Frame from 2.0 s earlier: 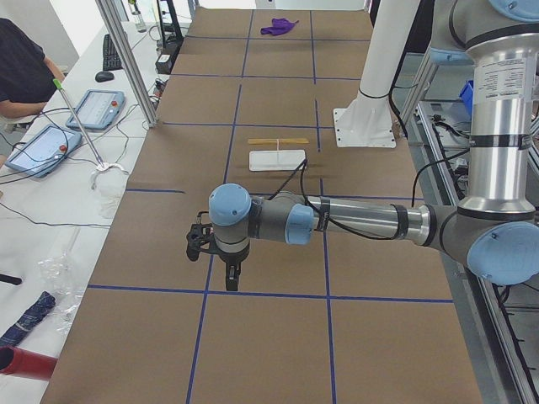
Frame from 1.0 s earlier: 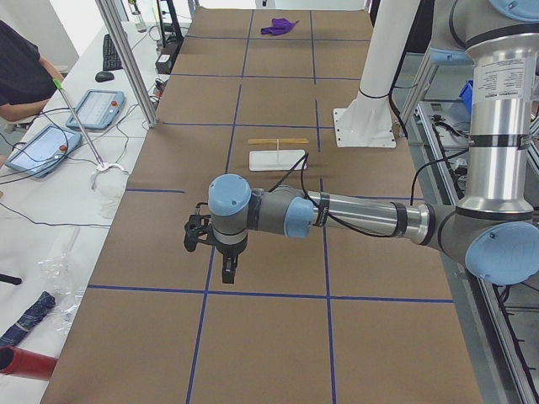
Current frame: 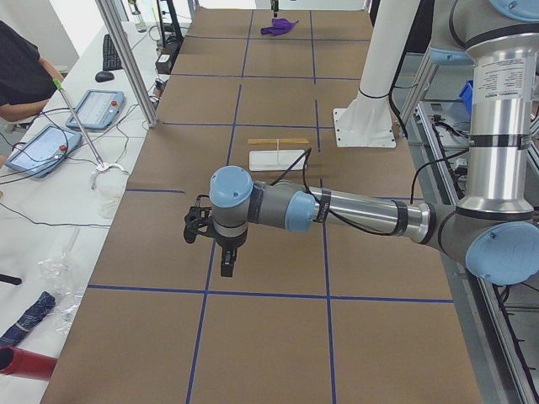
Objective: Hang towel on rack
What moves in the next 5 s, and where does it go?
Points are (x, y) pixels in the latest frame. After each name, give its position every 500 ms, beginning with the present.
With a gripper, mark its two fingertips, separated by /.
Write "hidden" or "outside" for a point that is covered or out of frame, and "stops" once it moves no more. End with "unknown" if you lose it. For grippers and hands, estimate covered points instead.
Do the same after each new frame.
purple towel: (280, 27) (280, 27) (280, 27) (280, 27) (279, 27) (277, 26) (270, 19) (251, 15) (229, 13) (232, 32) (238, 49)
robot's left gripper: (228, 272)/(233, 242) (228, 272)/(233, 242) (228, 272)/(233, 242) (228, 271)/(233, 242) (227, 271)/(233, 241) (226, 270)/(232, 241) (225, 269)/(231, 240) (217, 261)/(225, 232) (188, 227)/(200, 202) (196, 174)/(200, 149) (216, 118)/(213, 93)
robot's right gripper: (276, 18)/(273, 11) (281, 25)/(277, 19) (283, 30)/(280, 23) (284, 31)/(281, 24) (284, 31)/(281, 26) (282, 30)/(281, 29) (275, 22)/(275, 21) (258, 8)/(257, 7) (233, 12)/(232, 11) (229, 29)/(229, 29) (242, 48)/(242, 47)

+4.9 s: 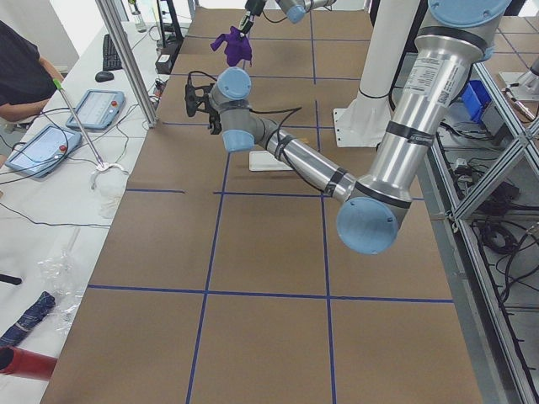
purple towel: (235, 47) (251, 59) (266, 69) (266, 73) (266, 76) (265, 79) (263, 82) (258, 86) (254, 90) (260, 92) (269, 93)
robot's left gripper: (211, 127)/(209, 102) (231, 94)/(226, 70) (244, 81)/(236, 58) (251, 76)/(242, 55) (252, 74)/(244, 56) (249, 65)/(249, 65) (250, 64)/(250, 63) (250, 63)/(250, 62) (248, 59)/(248, 59) (248, 57)/(248, 56) (257, 65)/(257, 64)
robot's right gripper: (239, 44)/(239, 44) (259, 62)/(258, 62) (267, 68)/(266, 68) (268, 70)/(267, 70) (268, 69)/(267, 69) (268, 68)/(267, 68) (270, 65)/(267, 65) (277, 59)/(268, 58) (276, 46)/(269, 43) (266, 32)/(261, 26) (264, 27)/(260, 18)

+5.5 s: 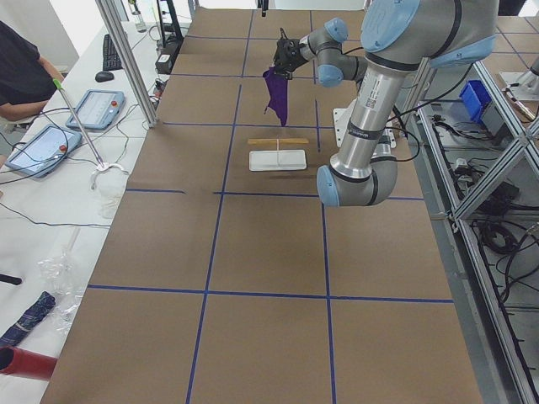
purple towel: (277, 94) (280, 117) (280, 137) (279, 144) (277, 149) stops
robot's left gripper: (269, 73)/(269, 73) (273, 99)/(273, 98) (272, 130)/(272, 130) (270, 147)/(270, 146) (270, 157)/(268, 151) (267, 162)/(263, 146) (275, 165)/(272, 149) (249, 179)/(251, 160) (198, 213)/(209, 194) (191, 253)/(205, 229) (207, 290)/(217, 261)
robot's right gripper: (264, 18)/(260, 10) (267, 17)/(263, 9) (268, 15)/(265, 8) (268, 16)/(266, 8) (269, 16)/(266, 8) (269, 12)/(267, 5) (271, 12)/(269, 4) (271, 10)/(269, 3) (271, 9)/(270, 3) (271, 4)/outside (271, 4)/outside

